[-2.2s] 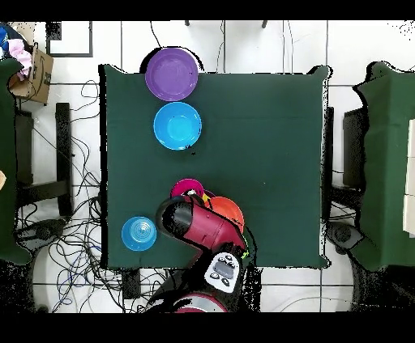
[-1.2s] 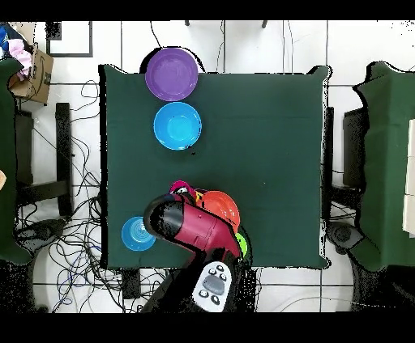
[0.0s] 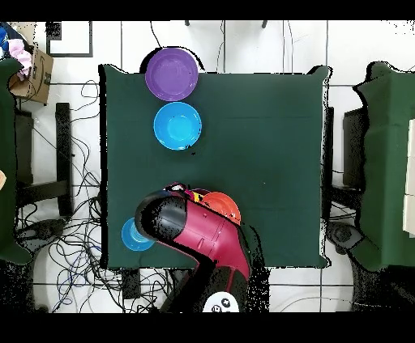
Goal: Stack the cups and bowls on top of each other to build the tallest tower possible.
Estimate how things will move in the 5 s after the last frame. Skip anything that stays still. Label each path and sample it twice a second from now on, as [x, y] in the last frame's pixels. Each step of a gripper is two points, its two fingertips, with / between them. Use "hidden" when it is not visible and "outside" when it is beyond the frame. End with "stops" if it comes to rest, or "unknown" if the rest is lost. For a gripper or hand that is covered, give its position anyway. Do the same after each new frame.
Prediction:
gripper: [185, 193]/[192, 206] [189, 181]/[195, 194] [197, 155]/[204, 168] [208, 138]/[215, 151] [218, 133]/[225, 146] [220, 126]/[227, 138] [217, 128]/[224, 139] [211, 126]/[218, 137] [207, 119]/[215, 130] [203, 112]/[211, 123] [193, 111]/[202, 122]

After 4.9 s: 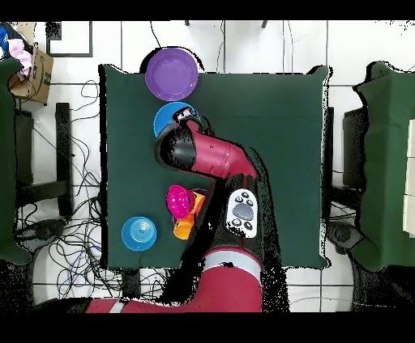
large blue bowl: [178, 126] [178, 126] [178, 126] [178, 126] [178, 126] [181, 127] [180, 127] [181, 127] [185, 113] [188, 108] [191, 119]
light purple bowl: [172, 74] [172, 74] [172, 74] [172, 74] [172, 74] [172, 74] [172, 74] [172, 74] [176, 65] hidden hidden
gripper: [195, 111]/[204, 121] [189, 116]/[197, 126] [193, 121]/[201, 131] [194, 127]/[202, 137] [193, 131]/[201, 140] [192, 135]/[199, 144] [192, 134]/[199, 143] [192, 134]/[199, 142] [197, 125]/[197, 126] [199, 123]/[199, 123] [204, 133]/[204, 133]

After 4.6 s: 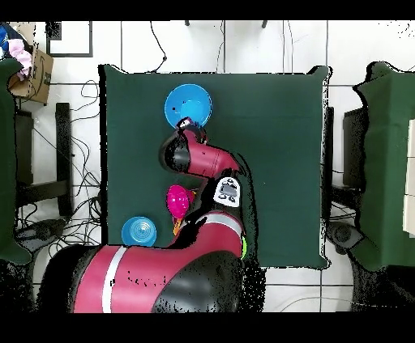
large blue bowl: [188, 107] [191, 122] [200, 142] [196, 160] [201, 181] [227, 201] [229, 210] [219, 210] [215, 206] [214, 205] [211, 205]
red bowl: hidden [218, 220] [218, 220] [218, 220] [218, 220] [218, 220] [218, 220] [218, 220] [218, 220] [219, 218] [224, 214]
gripper: [200, 123]/[200, 123] [208, 140]/[208, 140] [220, 163]/[220, 163] [215, 176]/[215, 176] [214, 198]/[214, 198] [243, 221]/[243, 221] [246, 230]/[246, 230] [234, 230]/[234, 230] [231, 224]/[231, 224] [228, 222]/[228, 222] [223, 223]/[223, 223]

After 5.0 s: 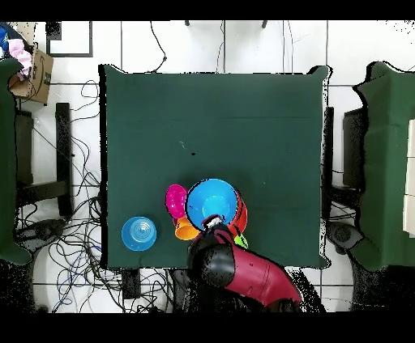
large blue bowl: [211, 205] [215, 206] [206, 207] [196, 211] [197, 214] [205, 220] [227, 226] [228, 227] [237, 223] [244, 195] [245, 196]
small pink bowl: [178, 201] [179, 201] [177, 202] [176, 203] [174, 204] [172, 210] [184, 199] [185, 200] stops
red bowl: [224, 214] [224, 215] [222, 212] [219, 212] [216, 213] [215, 217] [226, 222] [227, 221] [232, 215] [235, 201] [235, 199]
yellow cup: hidden hidden hidden hidden hidden [193, 203] [200, 205] [201, 206] [202, 206] stops
gripper: [223, 223]/[223, 223] [224, 224]/[224, 224] [216, 226]/[216, 226] [207, 230]/[207, 230] [207, 232]/[207, 232] [212, 239]/[214, 242] [214, 240]/[222, 251] [217, 241]/[224, 252] [221, 240]/[229, 251] [229, 238]/[236, 252] [230, 225]/[238, 239]

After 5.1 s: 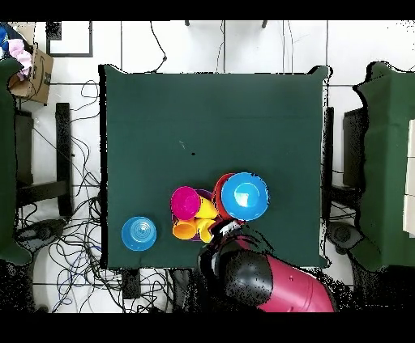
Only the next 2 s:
gripper: [230, 223]/[237, 237] [229, 200]/[238, 211] [229, 193]/[237, 202] [236, 192]/[244, 200] [241, 187]/[249, 196]

